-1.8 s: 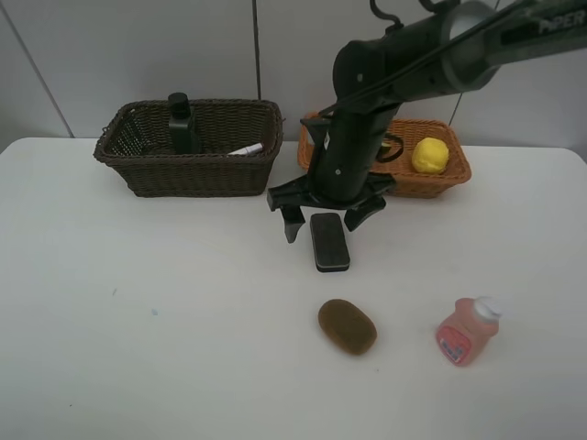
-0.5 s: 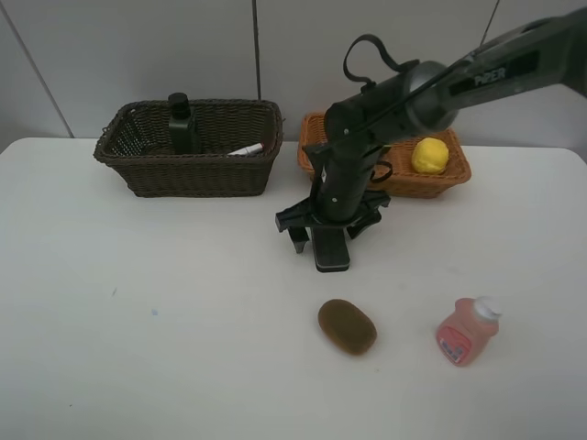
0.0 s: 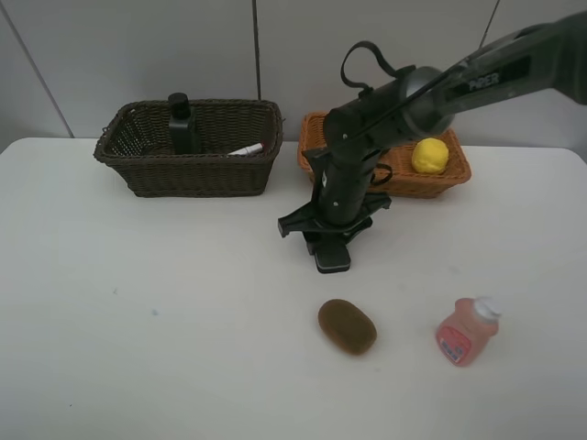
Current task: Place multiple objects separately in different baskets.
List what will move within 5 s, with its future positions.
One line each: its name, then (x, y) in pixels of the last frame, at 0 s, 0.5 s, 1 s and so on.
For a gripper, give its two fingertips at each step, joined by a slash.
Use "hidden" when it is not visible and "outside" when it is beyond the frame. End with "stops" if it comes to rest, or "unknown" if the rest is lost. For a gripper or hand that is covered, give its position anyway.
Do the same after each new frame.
black rectangular eraser: (330, 243) (312, 177) (250, 99) (233, 110) (234, 137) stops
black robot gripper: (312, 254)/(346, 244) (293, 182)/(328, 175) (235, 104)/(265, 103) (218, 115)/(252, 119) (253, 165)/(300, 158) (316, 234)/(368, 206) (340, 330)/(381, 296) (324, 360)/(368, 324) (324, 368)/(368, 327) (324, 374)/(364, 331) (325, 371)/(353, 330)

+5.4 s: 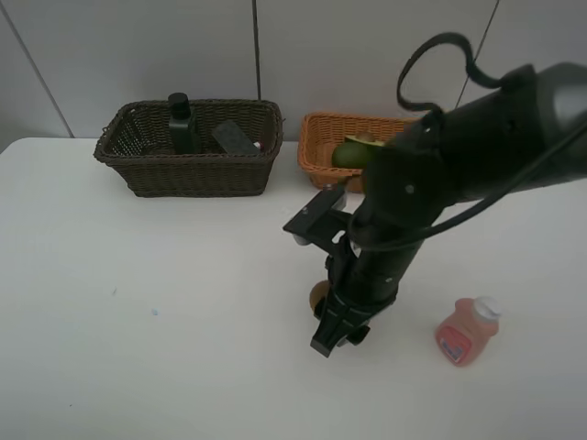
brown kiwi: (338, 306) (373, 171) (398, 156) (393, 161) stops
pink bottle with white cap: (468, 331) (468, 331) (468, 331) (468, 331) (468, 331) (468, 331) (468, 331) (468, 331) (468, 331) (475, 333) (477, 320)
black robot gripper: (322, 354)/(349, 313) (357, 185)/(385, 169) (391, 156)/(430, 150) (424, 155)/(484, 149) (460, 202)/(537, 197) (461, 322)/(528, 290) (469, 333)/(514, 293) (464, 325)/(505, 289) (456, 348)/(491, 312) (466, 351)/(487, 318) (467, 338)/(486, 305)

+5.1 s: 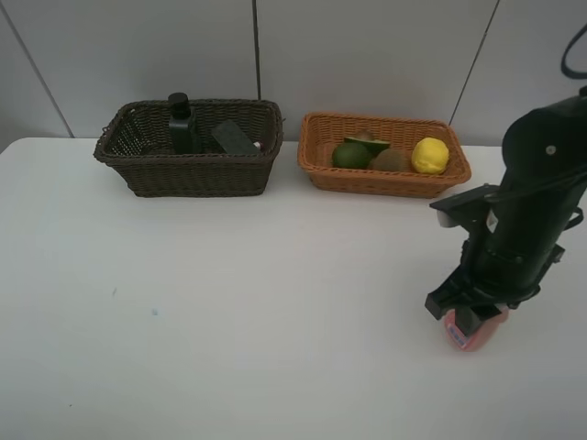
pink bottle with white cap: (477, 317) (414, 188) (315, 106) (254, 113) (249, 141) (238, 148) (227, 155) (223, 158) stops
black robot gripper: (467, 335)/(486, 302) (402, 202)/(427, 174) (303, 113)/(332, 96) (241, 117)/(269, 103) (237, 115)/(290, 107) (341, 102)/(398, 102) (445, 90)/(505, 97) (530, 122)/(565, 130) (585, 170)/(585, 176) outside outside

